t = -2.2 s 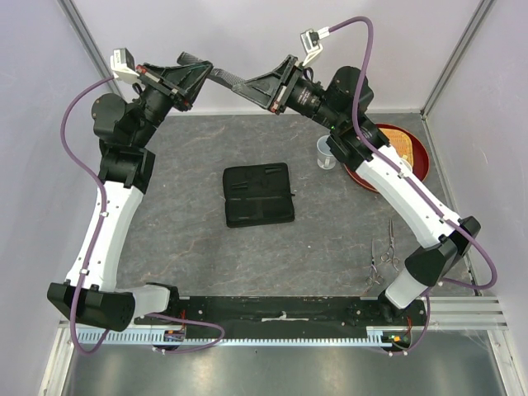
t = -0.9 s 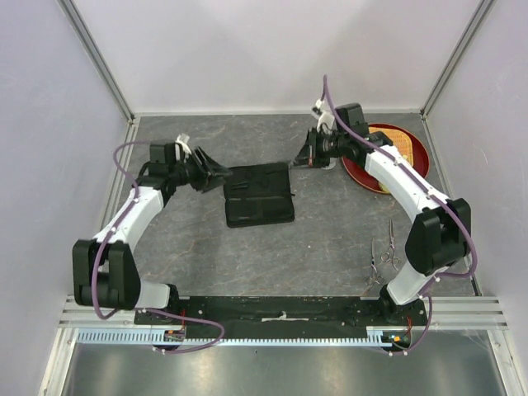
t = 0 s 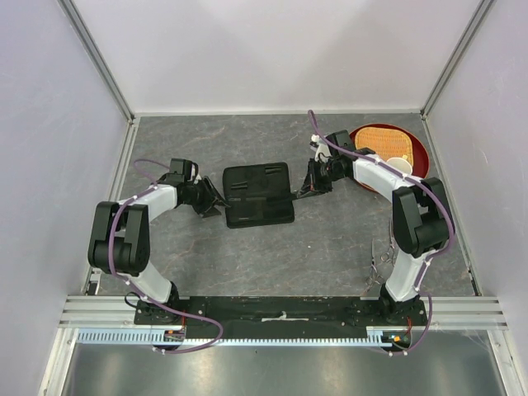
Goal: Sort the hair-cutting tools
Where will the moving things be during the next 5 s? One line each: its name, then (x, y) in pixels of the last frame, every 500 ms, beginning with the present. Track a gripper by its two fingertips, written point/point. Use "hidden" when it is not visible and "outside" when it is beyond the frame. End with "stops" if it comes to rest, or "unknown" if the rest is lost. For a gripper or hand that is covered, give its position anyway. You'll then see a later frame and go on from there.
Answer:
black comb: (276, 200) (276, 203) (272, 206) (266, 207) (259, 208) (254, 208) (253, 208) (254, 208) (260, 208) stops
robot's right gripper: (299, 197)/(299, 197) (297, 201)/(297, 201) (293, 204)/(293, 204) (286, 205)/(286, 205) (278, 205)/(278, 205) (273, 206)/(273, 206) (268, 206)/(272, 207) (262, 203)/(279, 205) (283, 197)/(302, 198) (301, 185)/(309, 185) (293, 185)/(304, 185)

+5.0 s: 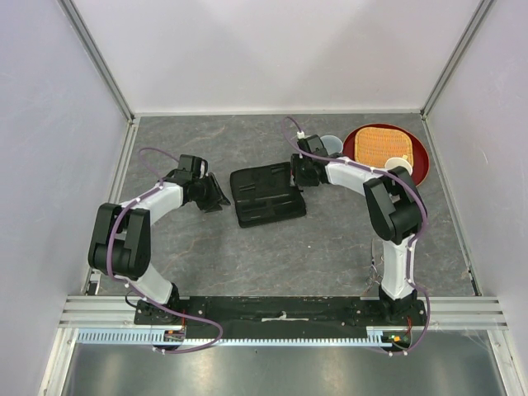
silver scissors: (374, 267) (374, 267) (374, 267) (374, 267) (373, 267) (363, 262) (339, 248) (316, 229) (286, 221) (261, 214) (259, 209)
robot's left gripper: (222, 207)/(229, 203) (216, 203)/(224, 199) (213, 197)/(224, 191) (209, 194)/(223, 187) (208, 196)/(222, 189) (208, 197)/(221, 190) (211, 197)/(226, 190) (215, 194)/(233, 185) (240, 184)/(250, 180) (253, 185)/(258, 184) (255, 194)/(257, 194)
robot's right gripper: (292, 184)/(303, 184) (284, 190)/(294, 190) (345, 187)/(365, 194) (381, 224)/(400, 239) (364, 247)/(379, 259) (363, 255)/(366, 258) (342, 238)/(343, 239) (318, 216)/(320, 216) (280, 201)/(282, 201) (255, 207)/(256, 206) (254, 206)/(256, 205)

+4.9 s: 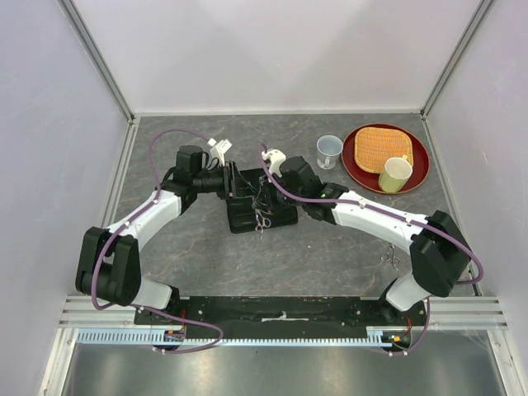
silver scissors: (260, 213) (257, 198) (250, 173) (246, 160) (245, 159) (248, 159) (272, 177) (295, 191) (290, 188) (290, 190) (293, 201)
robot's left gripper: (253, 194)/(258, 193) (253, 186)/(253, 186) (233, 142)/(233, 142) (228, 141)/(228, 141) (223, 140)/(223, 140) (222, 152)/(226, 135) (224, 184)/(236, 169) (222, 191)/(233, 182) (225, 187)/(231, 183) (229, 185)/(233, 182) (233, 185)/(237, 183)
robot's right gripper: (255, 205)/(256, 205) (247, 199)/(264, 190) (270, 155)/(295, 152) (249, 157)/(260, 157) (243, 156)/(245, 157) (244, 164)/(244, 164) (287, 175)/(287, 175) (297, 193)/(297, 193) (295, 189)/(295, 189) (293, 192)/(293, 192) (295, 203)/(295, 203)

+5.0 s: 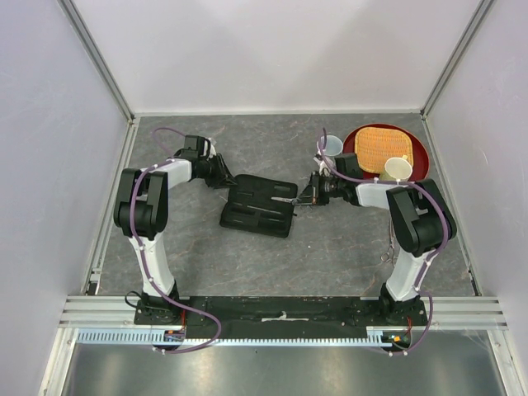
silver scissors: (293, 201) (286, 197) (283, 202) (285, 206) (286, 206) (284, 206) (282, 206) (281, 204) (284, 202) stops
robot's left gripper: (233, 185)/(237, 183) (235, 186)/(238, 184) (237, 187)/(240, 185) (237, 188)/(241, 186) (237, 189)/(241, 187) (237, 190)/(241, 187) (237, 190)/(242, 188) (238, 190)/(242, 188) (239, 192)/(243, 190) (241, 193)/(249, 189) (243, 192)/(248, 189)
robot's right gripper: (295, 203)/(295, 203) (290, 198)/(290, 198) (285, 204)/(289, 206) (290, 200)/(300, 202) (299, 200)/(311, 201) (305, 202)/(311, 203) (302, 205)/(303, 205) (299, 204)/(299, 204) (307, 199)/(307, 199) stops

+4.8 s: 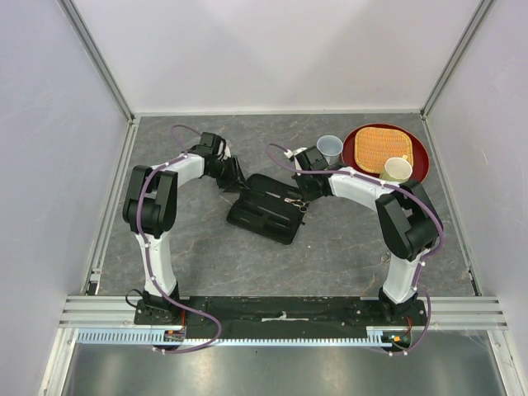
robot's left gripper: (242, 192)/(249, 188) (244, 191)/(246, 190) (244, 191)/(246, 191) (245, 191)/(246, 191) (245, 191)/(247, 191) (244, 191)/(250, 189) (235, 198)/(252, 193) (230, 195)/(249, 190) stops
robot's right gripper: (309, 197)/(309, 197) (309, 200)/(309, 200) (306, 200)/(306, 200) (297, 197)/(297, 197) (294, 198)/(294, 198) (291, 200)/(306, 198) (350, 197)/(369, 203) (385, 223)/(408, 240) (387, 231)/(401, 240) (383, 233)/(399, 244) (382, 231)/(393, 240)

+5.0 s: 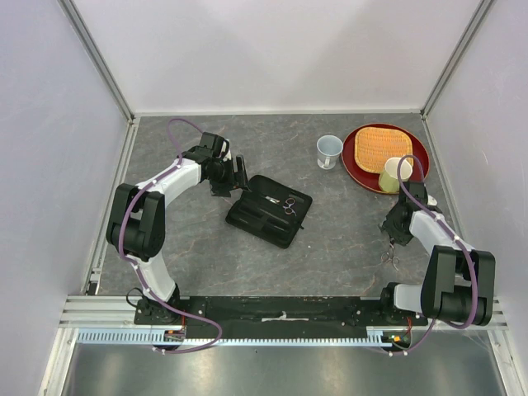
silver scissors: (391, 247) (362, 243) (355, 239) (349, 237) (336, 226) (317, 202) (302, 184) (294, 179) (287, 179) (281, 180) (280, 176)
robot's left gripper: (231, 195)/(251, 190) (232, 195)/(251, 190) (232, 195)/(251, 190) (232, 189)/(254, 184) (253, 187)/(269, 183) (278, 191)/(291, 193) (289, 194)/(302, 197) (291, 191)/(291, 191) (282, 192)/(282, 192) (279, 186)/(279, 186) (260, 160)/(277, 170)
robot's right gripper: (382, 232)/(394, 241) (362, 232)/(365, 234) (353, 229)/(362, 235) (354, 232)/(354, 232) (341, 221)/(341, 221) (322, 196)/(322, 196) (304, 179)/(304, 179) (299, 177)/(299, 177) (285, 159)/(301, 172) (281, 162)/(282, 162) (281, 163)/(282, 165)

